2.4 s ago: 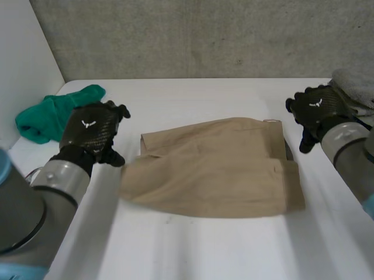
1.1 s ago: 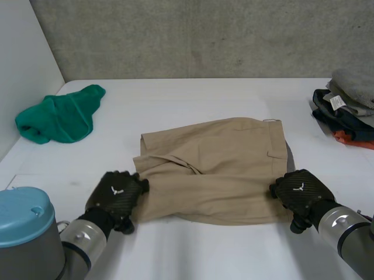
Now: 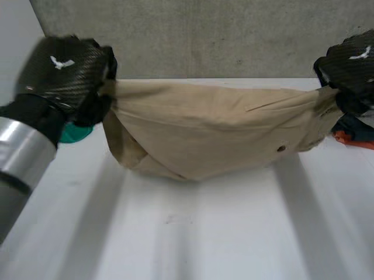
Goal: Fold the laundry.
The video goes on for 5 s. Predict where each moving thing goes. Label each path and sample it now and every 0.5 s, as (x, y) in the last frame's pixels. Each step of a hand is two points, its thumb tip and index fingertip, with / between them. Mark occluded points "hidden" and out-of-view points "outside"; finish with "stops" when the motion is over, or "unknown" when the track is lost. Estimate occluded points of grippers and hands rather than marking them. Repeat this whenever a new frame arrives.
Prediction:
khaki shorts: (213, 128) (207, 97) (192, 76) (199, 144) (207, 148) (216, 153) (218, 159) (215, 165) (214, 170) (215, 171) (210, 169)
left robot hand: (106, 106)/(112, 82) (119, 70)/(125, 52) (105, 93)/(114, 70) (119, 181)/(135, 147) (137, 153)/(154, 113) (155, 125)/(172, 79) (160, 108)/(175, 54) (157, 99)/(167, 36) (159, 106)/(165, 39) (181, 175)/(187, 125) (203, 170)/(230, 117)
right robot hand: (341, 105)/(323, 83) (294, 77)/(284, 56) (272, 87)/(263, 65) (267, 174)/(250, 146) (276, 176)/(260, 140) (285, 178)/(271, 134) (269, 170)/(254, 119) (236, 156)/(220, 98) (216, 150)/(199, 89) (247, 177)/(233, 129) (241, 189)/(224, 142)

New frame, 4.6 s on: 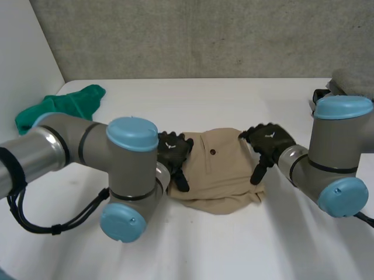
khaki shorts: (215, 171) (208, 169) (229, 140) (291, 71) (343, 25) (355, 72) (356, 82) stops
left robot hand: (186, 189)/(192, 142) (208, 165)/(240, 111) (219, 141)/(265, 78) (213, 116)/(257, 44) (210, 98)/(253, 20) (215, 110)/(259, 35) (187, 101)/(221, 27) (92, 63)/(91, 0) (65, 109)/(74, 71) (65, 123)/(69, 99) (59, 123)/(64, 94)
right robot hand: (254, 182)/(240, 137) (238, 190)/(220, 143) (250, 160)/(229, 120) (306, 73)/(282, 53) (351, 3)/(324, 0) outside outside (326, 90)/(310, 29) (291, 161)/(267, 111) (284, 194)/(257, 146) (283, 195)/(256, 148)

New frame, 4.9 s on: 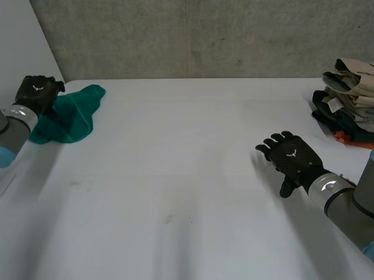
green towel: (61, 117) (61, 117) (62, 116) (62, 116) (61, 117) (61, 116) (61, 115) (85, 104) (117, 97) (150, 113) (184, 130)
left robot hand: (59, 119)/(63, 89) (60, 141)/(69, 113) (59, 122)/(66, 100) (58, 104)/(64, 87) (70, 116)/(77, 79) (60, 139)/(69, 112) (61, 137)/(69, 118) (91, 80)/(97, 65) (124, 31)/(126, 18) (134, 63)/(139, 48) (144, 96)/(152, 78)
right robot hand: (283, 195)/(257, 148) (283, 195)/(256, 148) (283, 196)/(256, 148) (283, 196)/(257, 149) (283, 195)/(257, 148) (283, 195)/(257, 148) (283, 196)/(257, 148) (283, 195)/(257, 148) (282, 190)/(257, 144) (270, 169)/(252, 127) (259, 147)/(246, 111)

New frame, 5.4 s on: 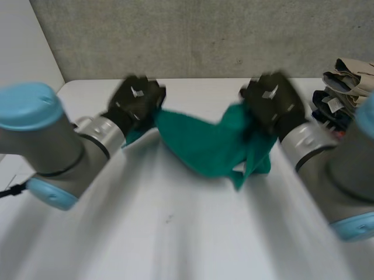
green towel: (210, 143) (209, 154) (208, 165) (207, 168) (206, 168) (207, 162) (210, 152) (213, 143) (216, 137) (257, 114) (219, 82)
left robot hand: (152, 121)/(162, 102) (146, 155)/(154, 127) (139, 189)/(145, 152) (143, 207)/(149, 167) (153, 193)/(159, 165) (149, 168)/(156, 148) (138, 145)/(144, 127) (126, 121)/(133, 106) (125, 92)/(130, 79) (137, 111)/(143, 71) (195, 146)/(188, 115)
right robot hand: (250, 129)/(242, 98) (264, 156)/(255, 124) (279, 183)/(267, 150) (272, 192)/(258, 157) (266, 182)/(253, 152) (273, 165)/(260, 140) (280, 144)/(268, 125) (288, 124)/(275, 110) (294, 87)/(285, 69) (280, 70)/(269, 52) (246, 22)/(235, 11)

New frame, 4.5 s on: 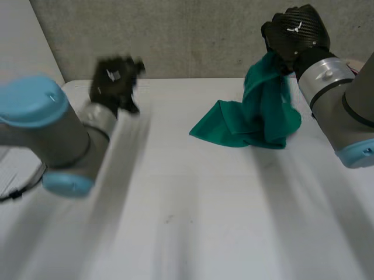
green towel: (257, 114) (219, 82) (220, 132) (207, 123) (197, 97) (193, 122) (191, 143) (189, 145) (187, 147) (188, 144) (191, 144)
left robot hand: (137, 111)/(143, 71) (195, 146)/(188, 115) (148, 138)/(150, 123) (123, 96)/(126, 83) (105, 103)/(108, 88) (111, 138)/(117, 120) (119, 162)/(126, 140) (118, 164)/(125, 142) (110, 177)/(115, 150) (109, 171)/(113, 151) (94, 153)/(99, 140)
right robot hand: (280, 70)/(269, 52) (246, 22)/(235, 11) (285, 78)/(274, 64) (289, 83)/(279, 63) (274, 98)/(263, 80) (279, 153)/(268, 121) (273, 196)/(266, 156) (263, 189)/(260, 162) (275, 173)/(269, 154) (287, 161)/(279, 142) (301, 151)/(286, 130)

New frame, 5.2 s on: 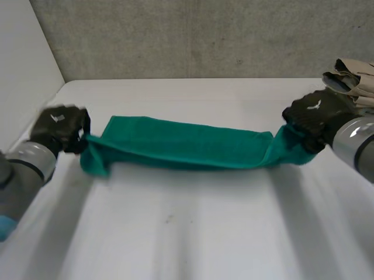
green towel: (193, 146) (181, 15) (181, 121) (178, 146) (175, 147) (176, 147) (179, 151) (193, 171) (207, 169) (207, 167) (207, 164)
left robot hand: (82, 147)/(88, 134) outside (85, 141)/(89, 124) (91, 177)/(94, 141) (93, 194)/(97, 161) (84, 199)/(88, 168) (82, 186)/(84, 167) (69, 189)/(79, 163) (104, 145)/(118, 120) (108, 134)/(122, 104) (113, 122)/(125, 88)
right robot hand: (308, 148)/(289, 125) outside (279, 142)/(270, 123) (283, 167)/(273, 146) (286, 166)/(276, 144) (287, 165)/(277, 144) (295, 175)/(282, 153) (323, 201)/(300, 178) (315, 162)/(301, 139) (304, 145)/(296, 112) (293, 127)/(291, 85)

